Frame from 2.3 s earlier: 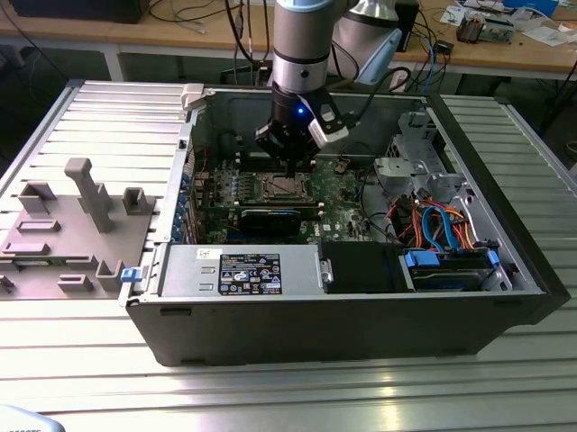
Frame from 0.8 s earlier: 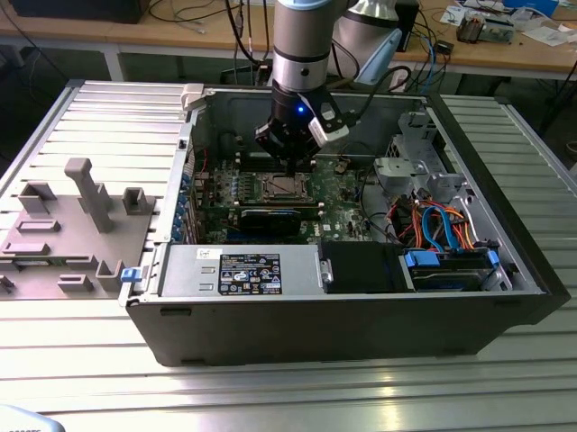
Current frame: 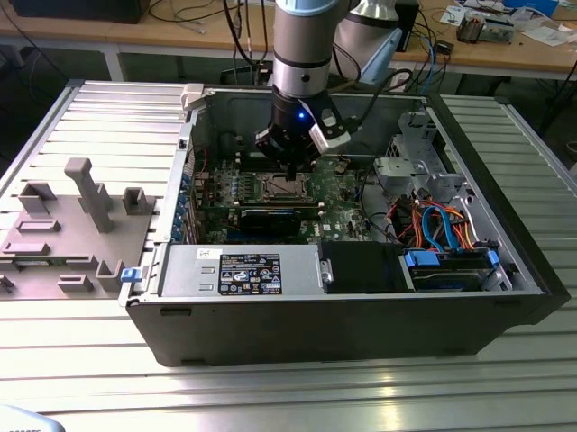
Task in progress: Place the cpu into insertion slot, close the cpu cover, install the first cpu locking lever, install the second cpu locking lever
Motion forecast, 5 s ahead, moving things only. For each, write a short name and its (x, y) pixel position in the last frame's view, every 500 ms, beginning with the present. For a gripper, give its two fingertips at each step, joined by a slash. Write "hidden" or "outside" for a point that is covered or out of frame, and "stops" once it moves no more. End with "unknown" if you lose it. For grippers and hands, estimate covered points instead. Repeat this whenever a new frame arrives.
gripper: (290, 178)/(290, 178) (291, 181)/(290, 181) (291, 183)/(291, 183) (291, 186)/(291, 186) (291, 187)/(291, 187) (291, 188)/(291, 188) (291, 190)/(291, 190) (292, 191)/(291, 191) stops

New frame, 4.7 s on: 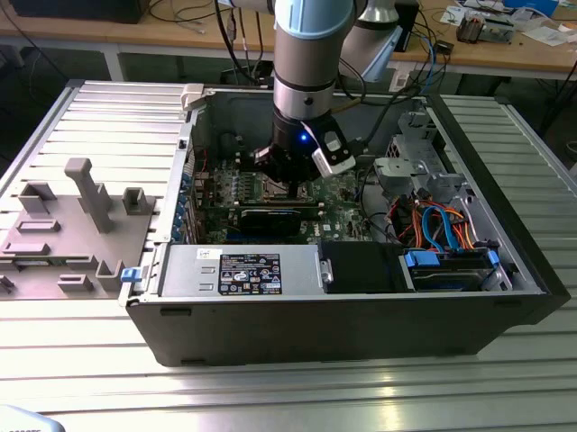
gripper: (292, 194)/(292, 194) (292, 196)/(292, 196) (292, 198)/(292, 198) (292, 199)/(292, 199) (292, 201)/(292, 201) (293, 204)/(292, 204) (293, 205)/(292, 205) (293, 207)/(293, 207) (293, 206)/(293, 206) (293, 202)/(293, 202) (293, 198)/(292, 198)

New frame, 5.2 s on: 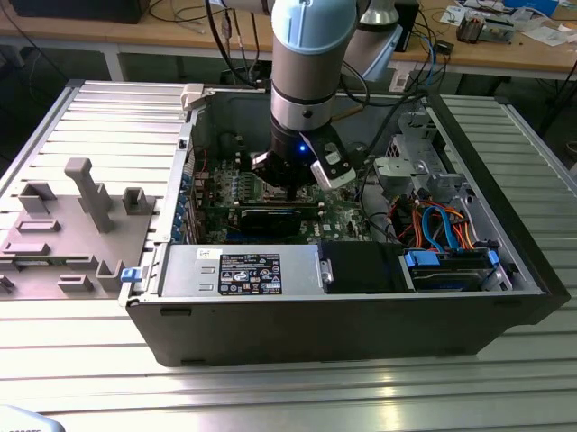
gripper: (291, 197)/(290, 197) (285, 191)/(285, 191) (277, 192)/(277, 192) (271, 195)/(271, 195) (264, 199)/(264, 199) (261, 200)/(261, 200) (257, 198)/(257, 198) (257, 198)/(256, 198) (257, 201)/(256, 201) (259, 199)/(259, 199) (269, 197)/(269, 197)

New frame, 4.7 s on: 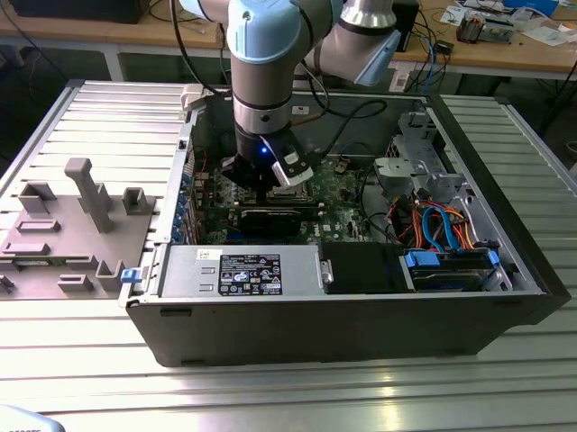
gripper: (262, 198)/(262, 198) (274, 197)/(273, 197) (282, 193)/(282, 193) (282, 191)/(282, 191) (282, 190)/(282, 190) (282, 189)/(282, 189) (282, 188)/(282, 188) (282, 186)/(282, 186) (283, 183)/(282, 183) (283, 181)/(282, 181) (283, 177)/(283, 177)

